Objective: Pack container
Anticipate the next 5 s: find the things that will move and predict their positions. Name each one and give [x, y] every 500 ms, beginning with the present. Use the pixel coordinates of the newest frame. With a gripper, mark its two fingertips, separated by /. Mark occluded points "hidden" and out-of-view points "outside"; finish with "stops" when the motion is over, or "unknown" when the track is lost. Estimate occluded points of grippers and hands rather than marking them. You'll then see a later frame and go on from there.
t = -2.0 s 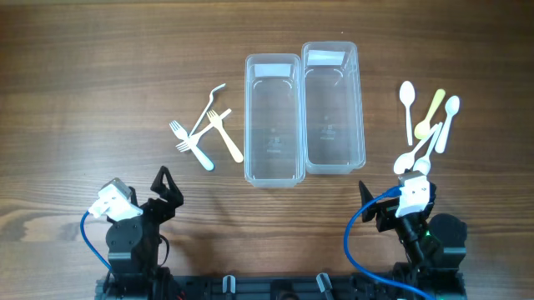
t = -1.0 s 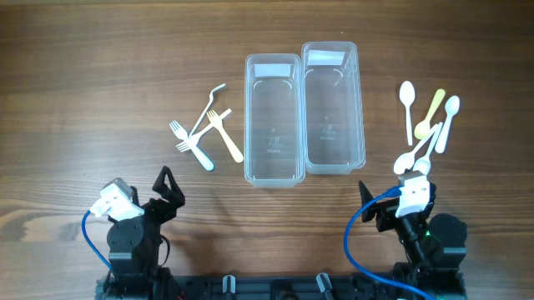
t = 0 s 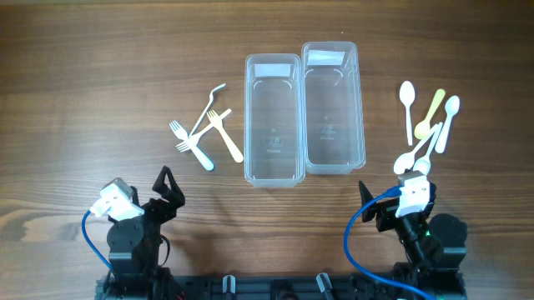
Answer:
white plastic spoon: [429, 152] [429, 152] [429, 152] [429, 152] [429, 152] [429, 152] [429, 152] [429, 152] [432, 154] [426, 145] [396, 90]
robot's left gripper: [134, 187]/[166, 169] [136, 187]/[167, 169] [144, 185]/[176, 170] [125, 169]/[162, 152] [129, 144]/[169, 125] [134, 149]/[174, 131] stops
robot's right gripper: [361, 183]/[403, 171] [361, 183]/[403, 171] [357, 177]/[393, 172] [363, 169]/[397, 170] [389, 114]/[432, 128] [442, 108]/[479, 133] [429, 134]/[450, 148] [428, 143]/[442, 152] [428, 151]/[435, 156] [430, 156]/[431, 157] [405, 79]/[406, 79]

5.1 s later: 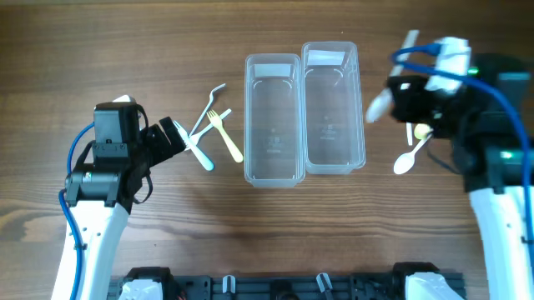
white plastic spoon: [390, 79] [336, 119] [333, 132] [331, 140] stops
white wide-handled spoon: hidden [459, 127] [459, 127] [459, 127] [459, 127] [459, 127] [458, 128] [456, 130] [448, 125] [386, 80] [328, 113]
robot's right gripper: [383, 82]/[384, 82] [334, 118]/[334, 118] [365, 73]/[403, 74] [470, 78]/[516, 94] [456, 117]/[486, 126] [454, 122]/[476, 128] [454, 128]/[465, 131] [454, 133]/[459, 135] [446, 124]/[448, 125] [368, 85]/[371, 84] [326, 112]/[333, 113]

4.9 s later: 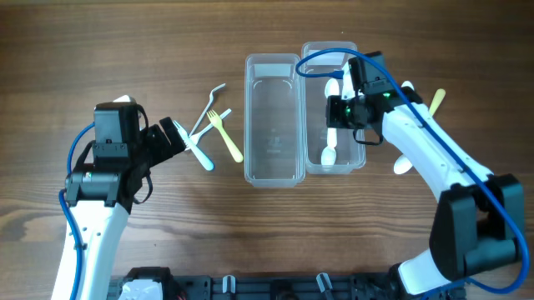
white wide-handled spoon: [332, 111] [310, 121] stops
yellow plastic spoon: [429, 116] [429, 116] [429, 116] [429, 116] [433, 116] [438, 110] [393, 99] [339, 123] [326, 143] stops
robot's right gripper: [329, 114]/[332, 114] [373, 73]/[397, 77] [452, 91]/[474, 107] [428, 109]/[446, 122] [428, 113]/[434, 117] [425, 126]/[427, 127] [403, 78]/[404, 78] [325, 121]/[334, 122] [394, 89]/[415, 100] [429, 129]/[443, 143] [418, 147]/[425, 154]

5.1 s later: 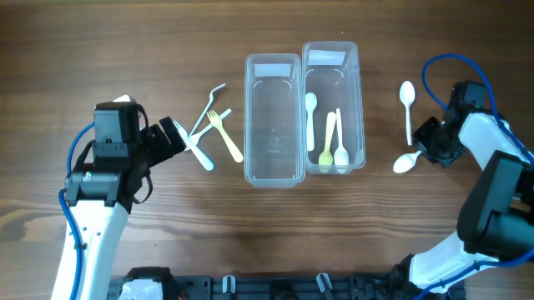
white plastic spoon: [418, 153] [424, 135] [350, 108] [326, 135] [320, 139] stops
white plastic spoon: [408, 110] [408, 110] hidden [408, 110] [408, 110] [408, 110] [408, 110] [406, 112] [403, 80] [374, 60] [334, 95]
robot's right gripper: [421, 150]/[422, 151] [422, 129]/[423, 129] [348, 105]/[349, 105] [327, 103]/[346, 101] [413, 55]/[435, 60] [399, 103]/[420, 105] [400, 116]/[416, 117] [401, 125]/[412, 125] [403, 130]/[404, 130] [354, 66]/[355, 66] [323, 108]/[338, 109]

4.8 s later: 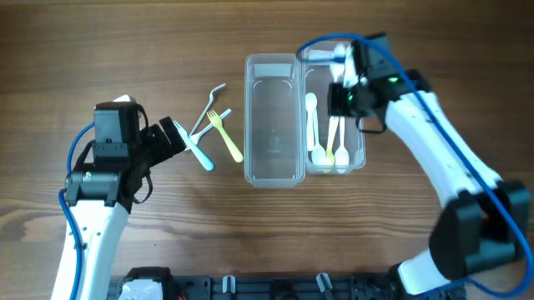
white plastic spoon: [335, 82] [331, 114] stops
light blue plastic fork: [192, 145] [192, 145] [192, 145] [192, 145] [192, 145] [194, 149] [203, 125] [249, 109] [277, 114] [278, 126] [280, 128]
thin white plastic fork: [207, 108] [207, 108] [207, 108] [207, 108] [207, 108] [211, 100] [212, 98] [212, 98] [212, 98] [212, 98] hidden
robot's left gripper: [134, 149]/[174, 131] [148, 158]/[186, 140] [161, 148]/[187, 131] [190, 147]/[208, 137] [192, 157]/[210, 148] [200, 155]/[200, 155] [191, 142]/[191, 142] [266, 102]/[266, 102] [253, 126]/[288, 135] [189, 110]/[227, 114] [212, 131]/[238, 119]
robot's right gripper: [333, 106]/[334, 106] [337, 75]/[369, 77] [396, 83]/[433, 93] [392, 92]/[426, 102] [392, 94]/[424, 103] [392, 95]/[424, 103] [392, 95]/[424, 104] [392, 95]/[424, 104] [391, 99]/[424, 107] stops

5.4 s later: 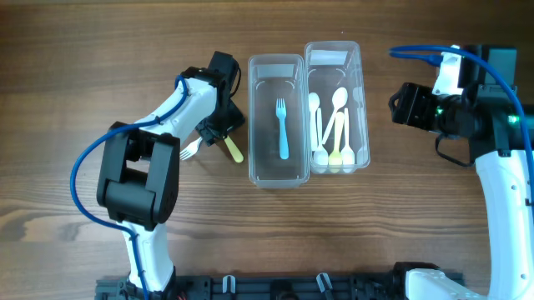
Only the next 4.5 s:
yellow plastic fork: [224, 136] [224, 136] [225, 143] [225, 143] [225, 143] [225, 143] [225, 144] [221, 151] [217, 154] [216, 154]
robot's left gripper: [215, 139]/[233, 128] [218, 136]/[224, 133] [214, 139]/[214, 139] [220, 118]/[229, 117] [217, 146]/[235, 145] [220, 145]/[235, 144] [225, 145]/[225, 145] [219, 153]/[221, 152] [212, 153]/[216, 152] [208, 141]/[223, 141]

